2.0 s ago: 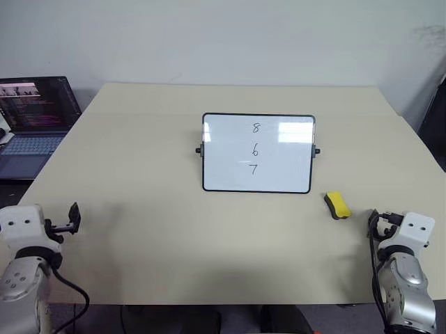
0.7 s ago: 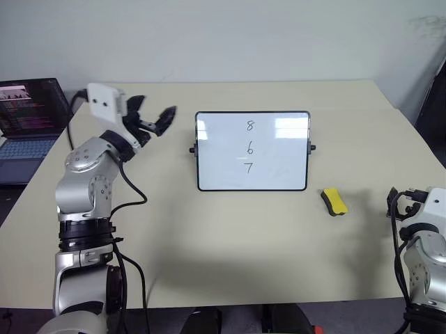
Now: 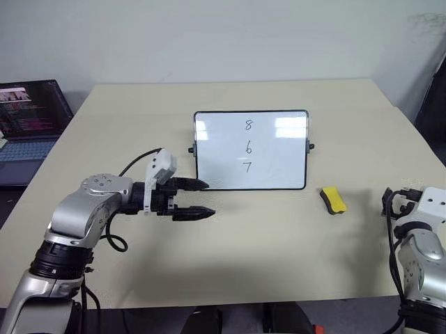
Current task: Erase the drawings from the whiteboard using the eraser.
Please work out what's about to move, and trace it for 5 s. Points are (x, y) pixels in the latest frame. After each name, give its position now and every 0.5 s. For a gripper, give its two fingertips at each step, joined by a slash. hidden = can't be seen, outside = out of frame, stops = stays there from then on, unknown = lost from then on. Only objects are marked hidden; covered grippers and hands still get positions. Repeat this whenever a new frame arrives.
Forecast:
right gripper: (388, 187)/(422, 190) (346, 170)/(380, 168) (321, 181)/(351, 175) (316, 196)/(345, 186) (314, 200)/(342, 190) (314, 192)/(342, 184) (316, 189)/(344, 182) (316, 189)/(343, 182) (316, 189)/(343, 182) (317, 189)/(342, 183) (323, 184)/(339, 180)

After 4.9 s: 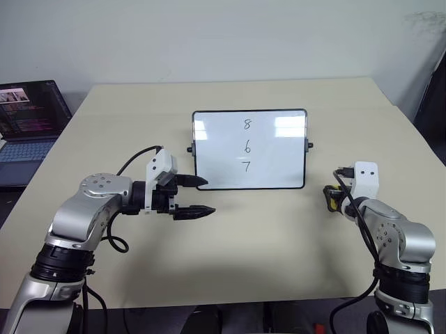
yellow and black eraser: (335, 198) (332, 173) (317, 147) (303, 134) (286, 123) (264, 119) (252, 122) (239, 123) (247, 122) (258, 127) (246, 127)
left gripper: (208, 182)/(216, 209) (208, 177)/(218, 204) (204, 165)/(220, 188) (198, 157)/(218, 178) (200, 154)/(223, 173) (201, 154)/(225, 174) (193, 152)/(218, 171) (189, 150)/(214, 170) (189, 149)/(214, 169) stops
right gripper: (324, 189)/(340, 185) (319, 165)/(336, 161) (305, 142)/(321, 137) (292, 129)/(309, 124) (274, 119)/(291, 113) (253, 116)/(270, 110) (242, 119)/(258, 113) (229, 121)/(245, 114) (238, 121)/(253, 113) (249, 126)/(264, 118) (237, 126)/(252, 118)

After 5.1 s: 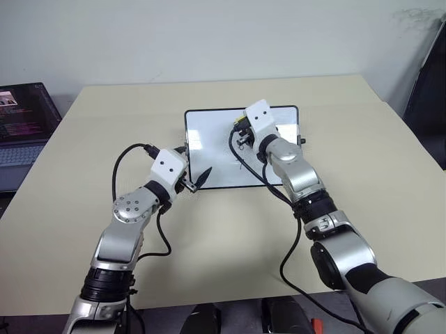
yellow and black eraser: (243, 127) (233, 122) (245, 124) (251, 126) (243, 129) (233, 131) (244, 130) (257, 129) (263, 136) (267, 144) (266, 145)
left gripper: (187, 146)/(212, 166) (185, 147)/(210, 167) (187, 144)/(213, 164) (187, 144)/(213, 164) (187, 143)/(212, 164) (186, 143)/(212, 163) (187, 141)/(212, 161) (187, 140)/(213, 160) (193, 147)/(217, 167) (200, 155)/(224, 175) (204, 162)/(227, 182)
right gripper: (234, 126)/(249, 118) (224, 122)/(239, 113) (236, 123)/(252, 115) (243, 125)/(258, 117) (234, 128)/(250, 120) (224, 131)/(239, 122) (235, 129)/(250, 121) (248, 128)/(263, 120) (253, 135)/(269, 127) (257, 143)/(273, 134) (256, 144)/(272, 136)

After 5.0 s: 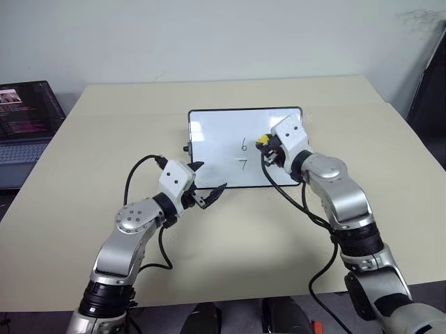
yellow and black eraser: (266, 145) (258, 142) (249, 138) (244, 147) (245, 150) (248, 136) (248, 144) (246, 157) (248, 156) (246, 153) (265, 148)
right gripper: (256, 144)/(272, 136) (248, 141)/(264, 132) (240, 137)/(256, 129) (235, 146)/(251, 138) (236, 149)/(251, 141) (239, 135)/(254, 126) (239, 143)/(254, 135) (238, 156)/(252, 148) (240, 155)/(255, 147) (238, 152)/(252, 144) (256, 148)/(271, 139)

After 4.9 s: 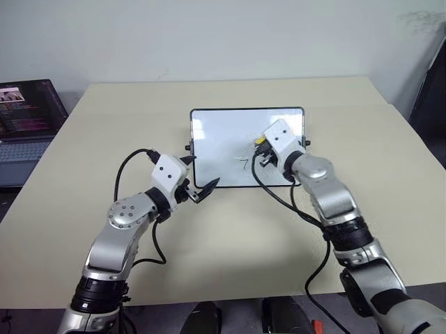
yellow and black eraser: (264, 147) (273, 158) (274, 158) (250, 148) (245, 154) (240, 159) (251, 167) (264, 174) (252, 168) (246, 170) (255, 173)
left gripper: (197, 157)/(220, 177) (199, 161)/(221, 182) (198, 168)/(221, 186) (199, 173)/(222, 191) (199, 170)/(222, 188) (198, 167)/(220, 187) stops
right gripper: (255, 146)/(270, 138) (263, 158)/(279, 149) (264, 157)/(279, 148) (240, 147)/(256, 138) (236, 153)/(251, 145) (232, 159)/(247, 150) (242, 166)/(257, 158) (255, 174)/(270, 165) (244, 168)/(258, 159) (238, 171)/(252, 161) (247, 174)/(261, 164)

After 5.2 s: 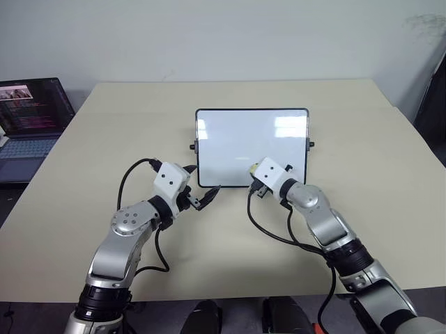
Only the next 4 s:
yellow and black eraser: (260, 173) (270, 173) (299, 161) (314, 176) (322, 189) (326, 194) stops
left gripper: (197, 166)/(221, 185) (197, 166)/(221, 185) (213, 172)/(233, 195) (226, 181)/(242, 208) (233, 190)/(247, 221) (236, 193)/(249, 225) (234, 191)/(248, 222) (216, 185)/(234, 211) (172, 184)/(202, 196)
right gripper: (252, 175)/(266, 164) (260, 173)/(276, 164) (288, 159)/(304, 151) (303, 171)/(319, 165) (310, 182)/(327, 177) (314, 186)/(333, 181) (312, 181)/(338, 175) (316, 168)/(346, 166) (338, 171)/(375, 171)

